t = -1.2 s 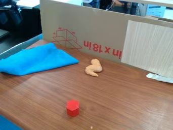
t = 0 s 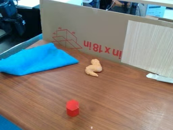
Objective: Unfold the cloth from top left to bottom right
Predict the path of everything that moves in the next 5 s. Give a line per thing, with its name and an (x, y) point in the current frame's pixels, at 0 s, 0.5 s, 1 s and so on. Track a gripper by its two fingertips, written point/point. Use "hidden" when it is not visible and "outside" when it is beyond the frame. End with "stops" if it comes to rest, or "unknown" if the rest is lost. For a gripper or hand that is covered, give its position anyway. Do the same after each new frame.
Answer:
blue cloth: (37, 59) (37, 59) (37, 59) (37, 59) (37, 59) (37, 60) (37, 60) (36, 59) (34, 57) (32, 56) (31, 61)
black robot gripper: (8, 33)/(22, 35) (10, 36)/(23, 38) (11, 38)/(25, 41) (14, 42)/(28, 44) (19, 46)/(32, 48) (20, 48)/(32, 50) (23, 51)/(33, 51) (25, 48)/(31, 47) (24, 43)/(29, 41) (23, 37)/(26, 35) (22, 46)/(26, 43)

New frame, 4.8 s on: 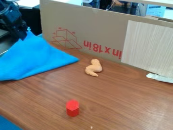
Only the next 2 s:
blue cloth: (31, 58) (30, 66) (29, 71) (28, 74) (29, 75)
black robot gripper: (23, 40)/(26, 37) (22, 55)/(25, 52) (29, 80)/(34, 78) (28, 91)/(35, 88) (22, 96)/(32, 93)

